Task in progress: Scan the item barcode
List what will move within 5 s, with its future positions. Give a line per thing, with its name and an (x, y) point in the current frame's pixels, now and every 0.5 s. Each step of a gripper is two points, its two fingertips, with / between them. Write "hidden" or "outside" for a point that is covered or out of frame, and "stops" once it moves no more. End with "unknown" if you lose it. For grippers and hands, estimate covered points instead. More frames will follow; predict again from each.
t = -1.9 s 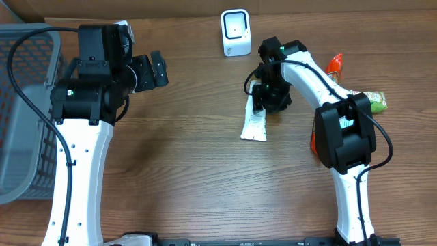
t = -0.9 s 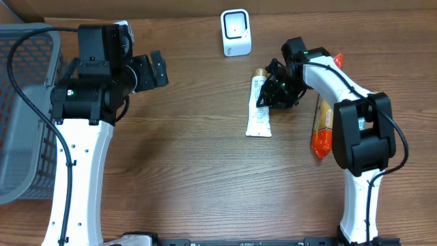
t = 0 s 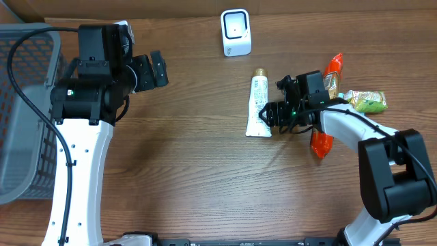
white tube with gold cap: (259, 105) (259, 105) (251, 103) (266, 104) (269, 85) (271, 53) (262, 29) (253, 20) (252, 18) (255, 18) (252, 23)
right gripper: (259, 117)/(263, 112) (255, 111)/(258, 108) (250, 109)/(253, 106) (265, 108)/(268, 105) (268, 94)/(270, 90) (270, 67)/(270, 61) (256, 34)/(260, 29) (251, 24)/(257, 21) (253, 23)/(258, 21) (256, 25)/(262, 22) (252, 30)/(257, 27)

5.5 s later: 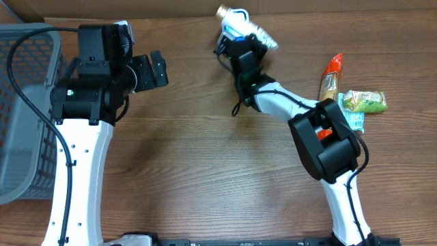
white tube with gold cap: (248, 29) (271, 57) (310, 109) stops
right gripper: (246, 36)/(252, 33) (266, 58)/(273, 55) (302, 107)/(315, 107) (310, 88)/(324, 78) (339, 78)/(338, 45) (341, 81)/(341, 46) (345, 80)/(368, 61) (348, 79)/(398, 77) (336, 101)/(384, 96) (324, 124)/(366, 116) (314, 140)/(353, 130)

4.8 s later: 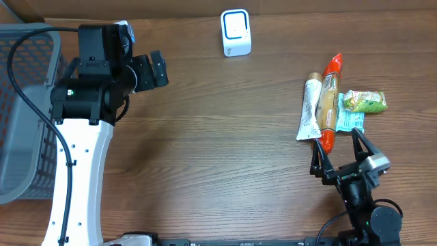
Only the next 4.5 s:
left gripper: (156, 53)/(164, 83) (156, 53)/(164, 83) (157, 56)/(164, 85) (158, 62)/(164, 91) (137, 88)/(162, 105) (111, 120)/(158, 121) (114, 129)/(160, 130) (117, 138)/(162, 140) (119, 141)/(163, 143) (119, 141)/(163, 143)
right gripper: (315, 139)/(355, 128) (312, 141)/(350, 133) (311, 142)/(347, 135) stops

